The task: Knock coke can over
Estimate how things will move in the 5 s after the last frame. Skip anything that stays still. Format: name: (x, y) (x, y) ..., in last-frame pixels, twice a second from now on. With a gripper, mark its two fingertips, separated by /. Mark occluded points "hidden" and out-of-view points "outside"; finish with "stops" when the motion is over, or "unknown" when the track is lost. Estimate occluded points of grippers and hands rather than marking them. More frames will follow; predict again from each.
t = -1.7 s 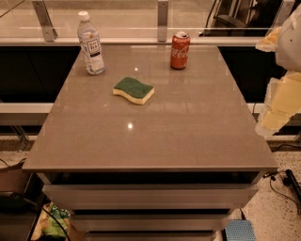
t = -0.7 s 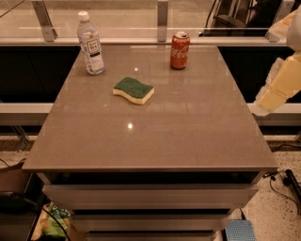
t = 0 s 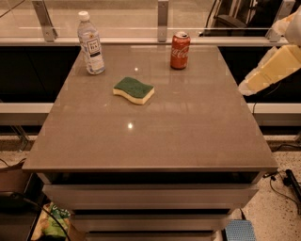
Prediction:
robot gripper: (243, 90)/(274, 27) (231, 79)/(264, 29) (224, 74)/(257, 28) (217, 72)/(252, 27) (208, 70)/(245, 27) (202, 65)/(236, 26) (194, 58)/(227, 22) (187, 51)/(217, 19) (182, 46)/(210, 18) (179, 48)/(206, 23) (175, 49)/(201, 26)

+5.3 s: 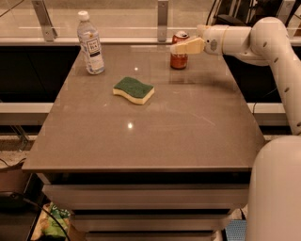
red Coke can: (180, 50) (180, 50) (180, 50) (180, 50) (179, 50) (178, 50) (177, 50) (181, 50) (186, 49) (192, 46) (197, 44)
robot gripper: (172, 49)/(198, 28) (169, 51)/(195, 31) (167, 53)/(193, 34) (167, 49)/(181, 38) (167, 47)/(175, 40) (167, 47)/(173, 41) (166, 47)/(172, 41) (170, 47)/(176, 41) (174, 46)/(180, 40) (180, 44)/(185, 37) (183, 44)/(187, 37)

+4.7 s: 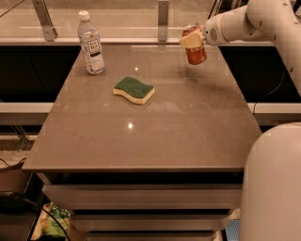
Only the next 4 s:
red Coke can: (194, 45) (198, 44) (199, 47) (199, 50) (198, 55) (195, 61) (194, 64) (193, 67) (192, 67)
robot gripper: (182, 43)/(186, 36) (184, 44)/(188, 37) (184, 48)/(189, 40) (184, 52)/(189, 45) (183, 58)/(188, 50) (181, 64)/(187, 56) (180, 69)/(186, 61) (179, 73)/(185, 64) (178, 74)/(184, 65)

